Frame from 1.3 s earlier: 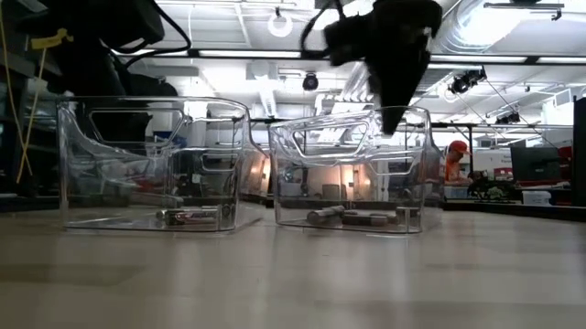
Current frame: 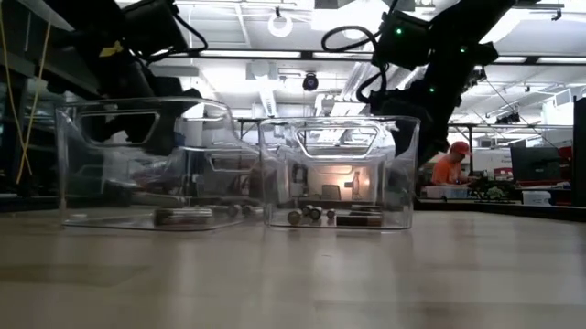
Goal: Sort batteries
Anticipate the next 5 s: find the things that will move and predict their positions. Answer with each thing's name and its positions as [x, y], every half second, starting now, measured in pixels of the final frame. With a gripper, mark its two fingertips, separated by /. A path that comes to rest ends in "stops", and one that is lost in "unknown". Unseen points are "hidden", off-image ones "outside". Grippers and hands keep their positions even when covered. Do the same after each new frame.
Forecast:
clear plastic bin: [159, 165] [156, 165] [152, 165] [172, 167] [205, 171] stops
clear plastic bin: [338, 173] [335, 173] [332, 173] [334, 173] [357, 173] stops
silver and black battery: [183, 217] [171, 216] [159, 216] [192, 216] [235, 215] stops
copper and black battery: [358, 221] [355, 221] [353, 220] [354, 220] [380, 221] stops
copper and black battery: [295, 218] [286, 217] [277, 217] [280, 216] [314, 218] [337, 218] [345, 218] stops
robot's left gripper: [179, 163]/[179, 163] [174, 152]/[174, 152] outside [23, 193]/[23, 193] [127, 180]/[127, 180] [150, 50]/[150, 50] [172, 72]/[172, 72] [169, 109]/[169, 109] [168, 112]/[168, 112] [151, 76]/[151, 76] [149, 54]/[149, 54]
robot's right gripper: [393, 184]/[393, 184] [419, 181]/[419, 181] [428, 174]/[428, 174] [426, 174]/[426, 174] [434, 174]/[434, 174] [458, 137]/[458, 137] [425, 89]/[425, 89] [455, 87]/[455, 87] [430, 106]/[430, 106] [452, 161]/[452, 161] [459, 53]/[459, 53]

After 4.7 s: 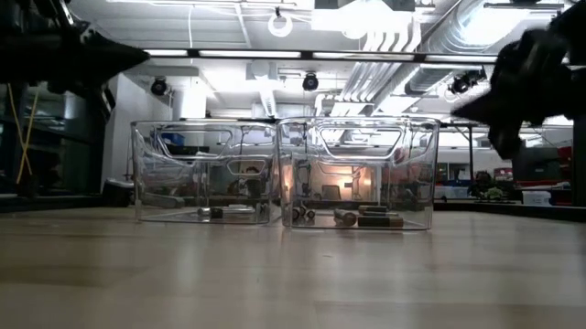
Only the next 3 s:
robot's right gripper: [451, 120]/[451, 120] [458, 60]/[458, 60] [456, 74]/[456, 74] stops

